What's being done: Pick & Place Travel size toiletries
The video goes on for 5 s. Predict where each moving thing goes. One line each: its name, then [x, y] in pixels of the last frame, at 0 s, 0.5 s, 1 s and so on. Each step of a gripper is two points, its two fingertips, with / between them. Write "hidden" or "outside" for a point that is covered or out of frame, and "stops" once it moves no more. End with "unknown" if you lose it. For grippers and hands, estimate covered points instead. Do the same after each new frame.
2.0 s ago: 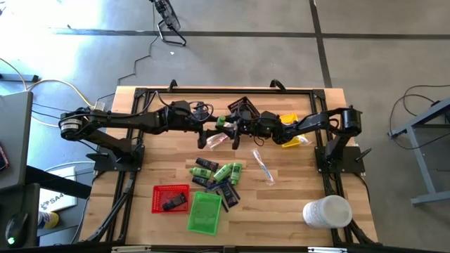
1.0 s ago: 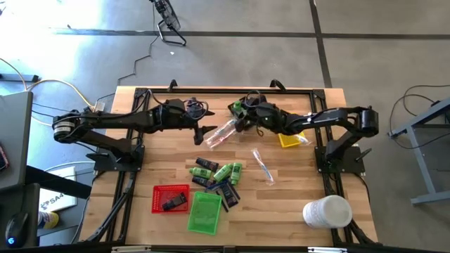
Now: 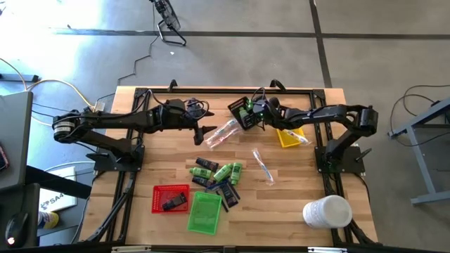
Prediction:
robot's left gripper: [214, 115]/[217, 127] [214, 115]/[217, 127] [214, 115]/[217, 127] [213, 113]/[217, 124] [215, 124]/[215, 127] [204, 126]/[204, 126] [192, 129]/[192, 129] [191, 129]/[191, 129] [191, 129]/[191, 129] [190, 125]/[190, 125] [190, 125]/[190, 125]
robot's right gripper: [248, 109]/[253, 106] [246, 107]/[253, 103] [242, 109]/[244, 107] [236, 120]/[237, 119] [236, 122]/[236, 121] [236, 123]/[236, 122] [237, 125]/[237, 124] [241, 126]/[241, 126] [262, 140]/[262, 140] [265, 145]/[269, 141] [264, 155]/[271, 149]

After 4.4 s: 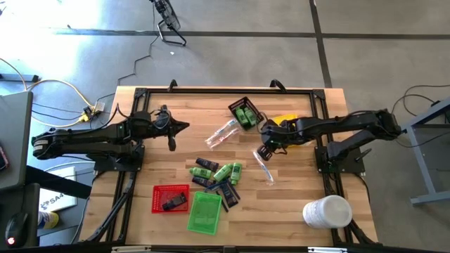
wrapped blue toothbrush: [263, 166] [263, 166] [263, 166] [264, 166] [265, 166] [265, 162] [271, 145] [288, 132] [294, 132] stops
robot's right gripper: [265, 143]/[267, 141] [265, 153]/[272, 146] [261, 162]/[267, 155] [260, 168]/[265, 161] [261, 167]/[265, 162] [261, 164]/[261, 163] [267, 140]/[267, 140] [284, 127]/[285, 126] [290, 127]/[291, 126] [292, 128]/[292, 128] [292, 131]/[294, 127]

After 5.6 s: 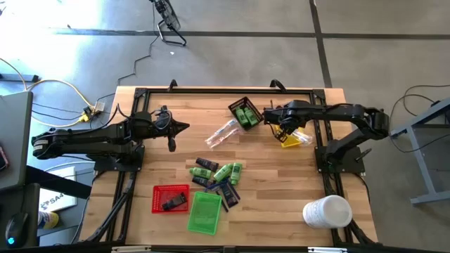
robot's left gripper: [190, 125]/[190, 125] [190, 125]/[190, 125] [189, 126]/[189, 126] [189, 126]/[189, 126] [189, 126]/[189, 127] [189, 127]/[189, 127] [189, 127]/[189, 127] [188, 129]/[188, 129] [188, 129]/[188, 129] [189, 133]/[189, 133] [196, 141]/[196, 141]
robot's right gripper: [291, 125]/[295, 121] [271, 122]/[272, 122] [257, 126]/[257, 126] [247, 134]/[247, 134] [249, 133]/[249, 133] [252, 129]/[252, 129] [254, 133]/[254, 133] [259, 128]/[259, 128] [264, 123]/[264, 123] [266, 120]/[266, 120] [268, 115]/[268, 115]

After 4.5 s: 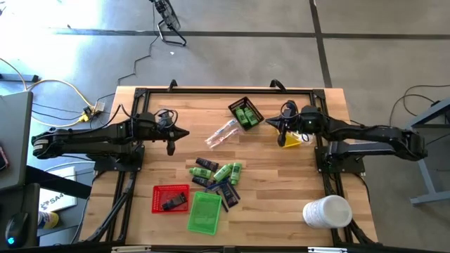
robot's left gripper: [189, 133]/[189, 133] [196, 141]/[196, 141] [197, 142]/[197, 143] [199, 141]/[199, 141] [200, 143]/[200, 143] [199, 143]/[199, 143] [197, 140]/[198, 147] [197, 141]/[198, 152] [200, 147]/[199, 158] [200, 155]/[199, 165] [201, 157]/[199, 167]

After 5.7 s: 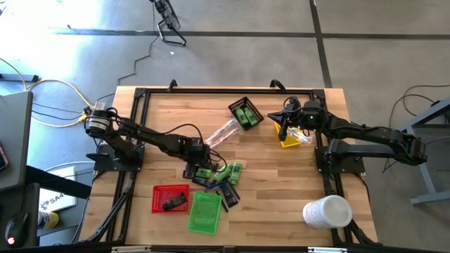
small black bottle: [207, 164] [207, 163] [207, 163] [206, 161] [202, 159] [195, 159] [185, 167] [175, 186] [171, 194] stops
robot's left gripper: [201, 158]/[199, 167] [200, 160]/[199, 166] [200, 160]/[199, 166] [200, 159]/[199, 165] [196, 150]/[195, 156] [186, 150]/[187, 156] [180, 168]/[180, 174] [165, 189]/[166, 195] [160, 196]/[162, 202] [161, 196]/[163, 204] [169, 189]/[171, 197]

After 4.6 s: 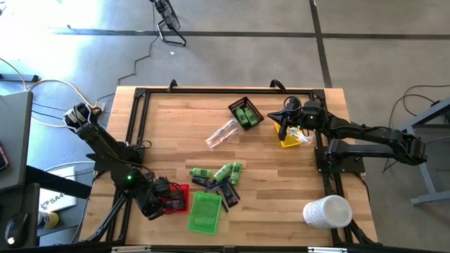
robot's left gripper: [161, 196]/[163, 204] [172, 186]/[173, 194] [178, 178]/[178, 184] [184, 171]/[184, 172] [211, 145]/[210, 146] [221, 129]/[221, 130] [212, 129]/[212, 129] [194, 125]/[194, 125] [185, 127]/[185, 127] stops
robot's right gripper: [268, 115]/[268, 115] [268, 115]/[268, 115] [268, 115]/[268, 115] [268, 115]/[268, 115] [267, 114]/[267, 114] [267, 112]/[267, 112] [267, 111]/[267, 111] [265, 110]/[265, 110] [251, 116]/[251, 116] [237, 143]/[237, 143] [236, 170]/[236, 170]

